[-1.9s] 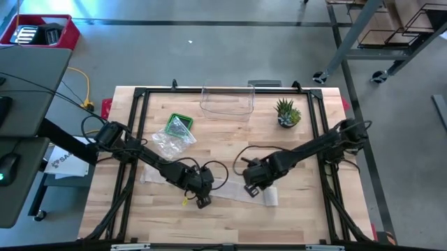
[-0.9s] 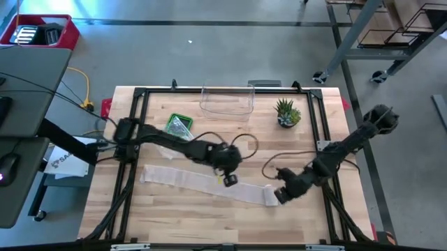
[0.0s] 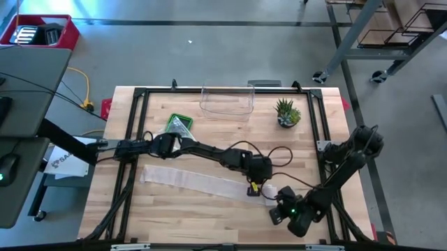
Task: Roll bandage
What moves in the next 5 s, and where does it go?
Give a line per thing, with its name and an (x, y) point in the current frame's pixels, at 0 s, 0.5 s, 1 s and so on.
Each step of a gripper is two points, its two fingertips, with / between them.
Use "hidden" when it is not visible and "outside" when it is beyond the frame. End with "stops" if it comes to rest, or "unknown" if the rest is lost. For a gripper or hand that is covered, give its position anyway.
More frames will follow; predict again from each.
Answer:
robot's left gripper: (264, 182)/(264, 182) (269, 181)/(269, 181) (266, 179)/(266, 179) (267, 189)/(267, 189) (264, 178)/(264, 178) (249, 200)/(249, 200) (245, 197)/(245, 197) (245, 198)/(245, 198) (239, 199)/(239, 199) (237, 198)/(237, 198) (236, 194)/(236, 194)
robot's right gripper: (273, 210)/(273, 210) (270, 206)/(270, 206) (269, 205)/(269, 205) (268, 203)/(268, 203) (267, 203)/(267, 203) (284, 200)/(284, 200) (274, 200)/(274, 200) (276, 201)/(276, 201) (274, 198)/(274, 198) (277, 197)/(277, 197) (280, 198)/(280, 198)

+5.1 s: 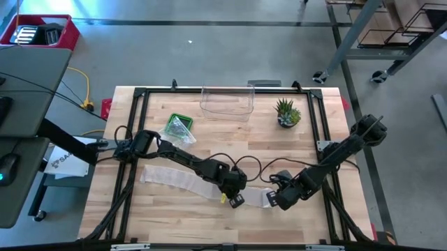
robot's left gripper: (236, 196)/(236, 196) (235, 196)/(235, 196) (236, 196)/(236, 196) (246, 196)/(246, 196) (247, 197)/(247, 197) (247, 198)/(247, 198) (244, 197)/(244, 197) (235, 191)/(235, 191) (238, 195)/(238, 195) (227, 194)/(227, 194) (220, 201)/(220, 201)
robot's right gripper: (280, 198)/(280, 198) (280, 198)/(280, 198) (281, 199)/(281, 199) (277, 202)/(277, 202) (272, 198)/(272, 198) (268, 200)/(268, 200) (264, 203)/(264, 203) (259, 202)/(259, 202) (265, 205)/(265, 205) (262, 211)/(262, 211) (261, 206)/(261, 206)

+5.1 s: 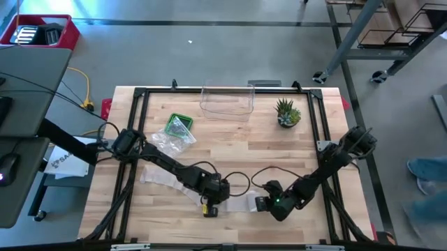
robot's left gripper: (220, 201)/(220, 201) (221, 199)/(221, 199) (221, 199)/(221, 199) (219, 199)/(219, 199) (218, 199)/(218, 199) (209, 199)/(209, 199) (188, 185)/(188, 185) (174, 185)/(174, 185) (176, 186)/(176, 186) (165, 196)/(165, 196) (167, 202)/(167, 202)
robot's right gripper: (261, 205)/(261, 205) (264, 202)/(264, 202) (255, 200)/(255, 200) (247, 200)/(247, 200) (234, 196)/(234, 196) (238, 193)/(238, 193) (247, 199)/(247, 199) (235, 198)/(235, 198) (236, 200)/(236, 200) (236, 201)/(236, 201) (248, 192)/(248, 192)

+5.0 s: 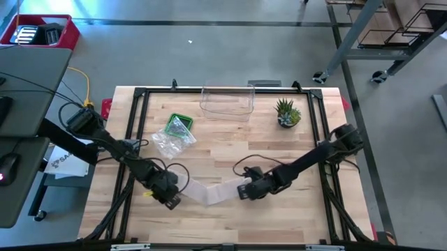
white gauze bandage: (197, 188) (205, 181) stops
robot's left gripper: (167, 202)/(167, 202) (188, 189)/(188, 189) (195, 180)/(195, 180) (196, 178)/(196, 178) (206, 171)/(206, 171) (230, 169)/(230, 169) (243, 187)/(243, 187) (242, 189)/(242, 189) (240, 183)/(240, 183) stops
robot's right gripper: (248, 192)/(248, 192) (262, 186)/(262, 186) (265, 176)/(265, 176) (266, 175)/(266, 175) (265, 182)/(265, 182) (278, 198)/(278, 198) (273, 195)/(273, 195) (271, 192)/(271, 192) (270, 193)/(270, 193) (269, 190)/(269, 190) (266, 187)/(266, 187)

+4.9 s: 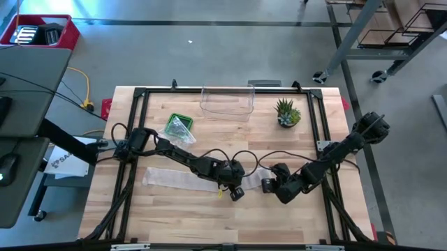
robot's left gripper: (240, 184)/(240, 184) (239, 189)/(239, 189) (238, 189)/(238, 190) (244, 181)/(245, 187) (249, 183)/(249, 183) (249, 184)/(249, 184) (247, 187)/(247, 187) (244, 192)/(244, 192) (252, 193)/(252, 193) stops
robot's right gripper: (266, 187)/(266, 187) (267, 194)/(267, 194) (282, 196)/(282, 196) (289, 181)/(289, 181) (275, 172)/(275, 172) (270, 176)/(270, 176) (263, 178)/(263, 178) (263, 181)/(263, 181) (264, 181)/(264, 181) stops

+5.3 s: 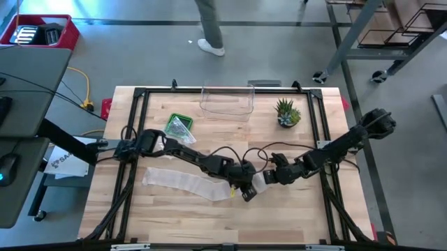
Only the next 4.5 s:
white gauze bandage: (206, 185) (206, 184) (206, 184) (205, 179) stops
robot's left gripper: (252, 187)/(252, 187) (252, 184)/(252, 184) (254, 181)/(254, 181) (254, 181)/(254, 181) (253, 177)/(253, 177) (249, 170)/(249, 170) (238, 173)/(238, 173) (234, 173)/(234, 173) (233, 177)/(233, 177) (233, 179)/(233, 179)

